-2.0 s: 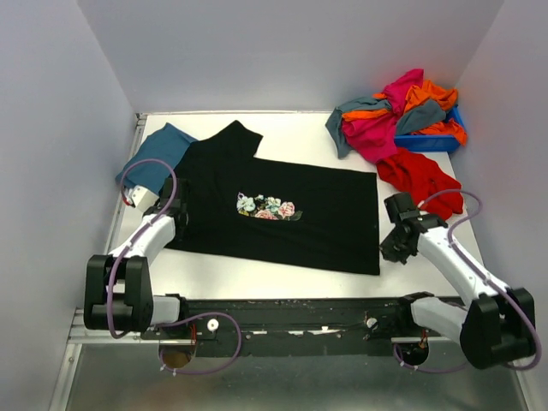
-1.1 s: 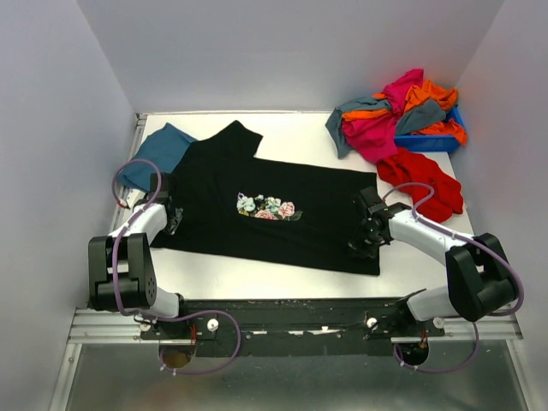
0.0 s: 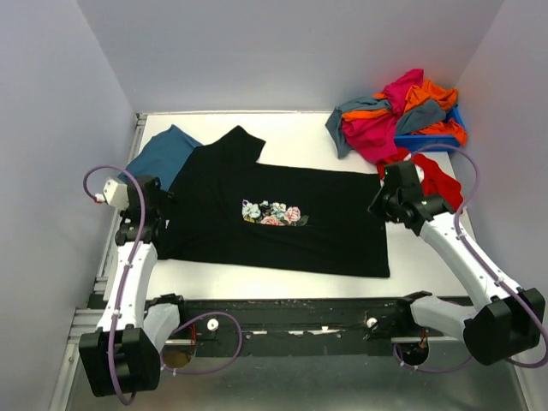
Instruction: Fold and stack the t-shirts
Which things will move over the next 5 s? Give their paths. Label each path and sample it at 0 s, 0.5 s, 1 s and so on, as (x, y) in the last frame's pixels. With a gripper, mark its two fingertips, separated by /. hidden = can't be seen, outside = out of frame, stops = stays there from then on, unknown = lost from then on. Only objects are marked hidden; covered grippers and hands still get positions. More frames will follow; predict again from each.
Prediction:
robot's left gripper: (157, 208)/(165, 193) (187, 142)/(203, 128) (214, 128)/(230, 118) (226, 133)/(235, 126) (234, 133)/(234, 133) (228, 118)/(228, 118) (229, 117)/(229, 117) (229, 116)/(229, 116) (229, 116)/(229, 116) (226, 110)/(226, 110) (220, 112)/(220, 112)
robot's right gripper: (371, 210)/(371, 210) (366, 189)/(366, 189) (361, 182)/(361, 182) (362, 183)/(362, 183) (365, 174)/(365, 174) (359, 169)/(362, 170) (377, 175)/(382, 178) (375, 173)/(385, 177) (373, 172)/(382, 176) (372, 175)/(379, 179) (377, 179)/(377, 179)

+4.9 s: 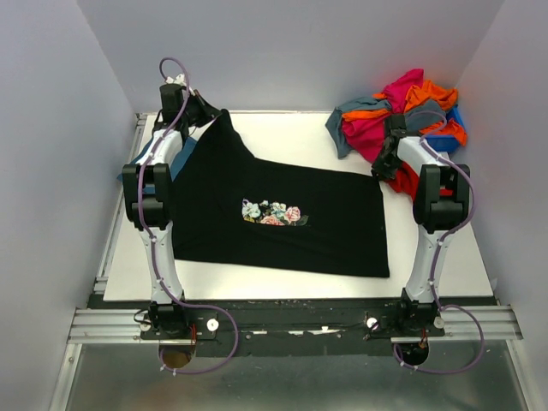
black floral t-shirt: (266, 211) (266, 210) (266, 210) (266, 211) (266, 216) (268, 223) (270, 228) stops
robot's left gripper: (219, 112)/(219, 112) (221, 113)/(221, 113) (216, 117)/(216, 117) (214, 125)/(214, 125) (209, 133)/(209, 133) (193, 152)/(193, 152) (187, 180)/(187, 180) (191, 225)/(191, 225) (195, 233)/(195, 233) (193, 238)/(193, 238) (186, 249)/(192, 241)
robot's right gripper: (376, 179)/(378, 180) (378, 177)/(378, 177) (378, 170)/(378, 170) (380, 177)/(380, 177) (384, 186)/(384, 186) (386, 199)/(386, 199) (383, 217)/(383, 217) (383, 224)/(384, 225) (383, 210)/(387, 213) (380, 223)/(380, 223) (383, 220)/(383, 220)

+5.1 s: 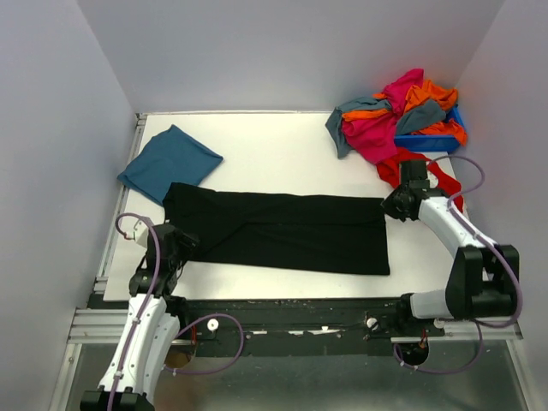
robot's left gripper: (184, 249)/(194, 235) (171, 210)/(180, 199) (163, 196)/(175, 183) (171, 195)/(179, 186) (171, 190)/(179, 182) (170, 186)/(170, 186) (163, 191)/(172, 181) (158, 185)/(171, 171) (174, 196)/(180, 189) (176, 201)/(182, 194) (170, 199)/(180, 189)
robot's right gripper: (385, 211)/(385, 211) (374, 199)/(374, 199) (372, 203)/(372, 203) (372, 204)/(372, 204) (371, 205)/(371, 205) (375, 204)/(375, 204) (381, 204)/(381, 204) (355, 183)/(355, 183) (254, 192)/(256, 191) (223, 204)/(227, 204) (217, 213)/(223, 212)

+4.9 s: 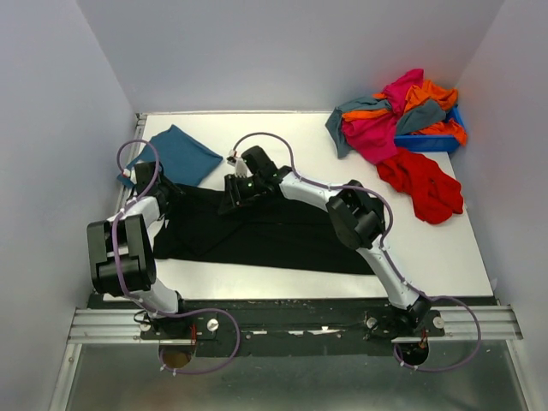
robot's left gripper: (173, 202)/(181, 194) (177, 202)/(186, 192) (186, 213)/(195, 203) (182, 215)/(192, 205) (176, 216)/(186, 206) (175, 217)/(185, 207) (178, 202)/(189, 192) (185, 213)/(197, 204) (182, 212)/(193, 202) stops
robot's right gripper: (219, 214)/(224, 214) (211, 212)/(220, 211) (215, 220)/(222, 219) (219, 224)/(226, 223) (224, 236)/(230, 235) (245, 249)/(251, 247) (225, 228)/(233, 225) (209, 249)/(218, 246) (201, 239)/(211, 235) (203, 254)/(211, 250) (202, 272)/(207, 266)

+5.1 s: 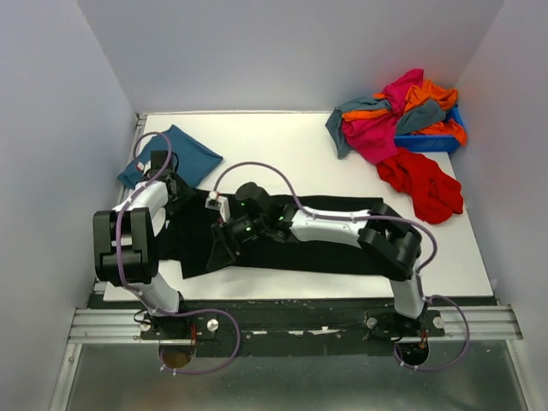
black floral t-shirt: (270, 231) (271, 231) (271, 231) (281, 233) (310, 237) (313, 229) (305, 220) (301, 215) (297, 215) (288, 215) (284, 213)
robot's left gripper: (179, 208)/(190, 198) (191, 211)/(191, 211) (197, 222)/(197, 222) (214, 216)/(214, 216) (265, 195)/(265, 195) (286, 157)/(286, 157) (276, 148)/(276, 148) (266, 144)/(269, 143) (260, 143)/(262, 142) (271, 135)/(272, 135) (268, 140)/(277, 132)
robot's right gripper: (209, 267)/(213, 261) (293, 230)/(293, 230) (354, 237)/(354, 237) (354, 249)/(354, 249) (336, 273)/(336, 273) (309, 283)/(309, 283) (315, 236)/(315, 236) (333, 241)/(333, 241) (335, 246)/(335, 246) (309, 257)/(309, 257) (319, 248)/(324, 248)

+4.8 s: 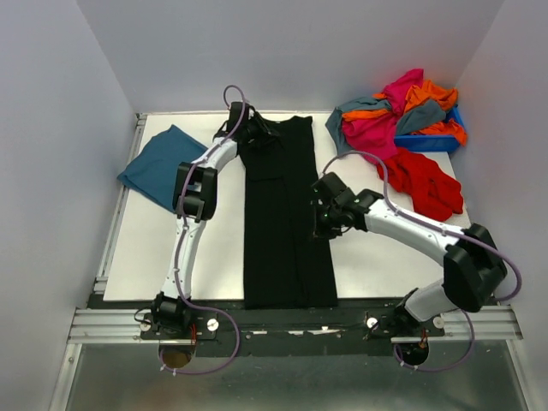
black floral t-shirt: (284, 213) (284, 214) (284, 214) (284, 214) (284, 210) (283, 206) (283, 194) (282, 183) (281, 179) stops
robot's left gripper: (272, 139)/(277, 134) (254, 177)/(270, 170) (243, 269)/(263, 263) (239, 289)/(253, 284) (242, 300)/(250, 297) (255, 293)/(255, 293) (256, 236)/(256, 236) (244, 209)/(244, 209) (244, 189)/(244, 189) (250, 177)/(250, 177) (245, 181)/(253, 167)
robot's right gripper: (311, 239)/(312, 239) (332, 277)/(338, 278) (333, 297)/(340, 297) (334, 301)/(339, 302) (333, 301)/(333, 301) (326, 283)/(326, 283) (332, 240)/(332, 240) (323, 206)/(323, 206) (322, 187)/(322, 187) (324, 175)/(324, 175) (318, 174)/(331, 180)

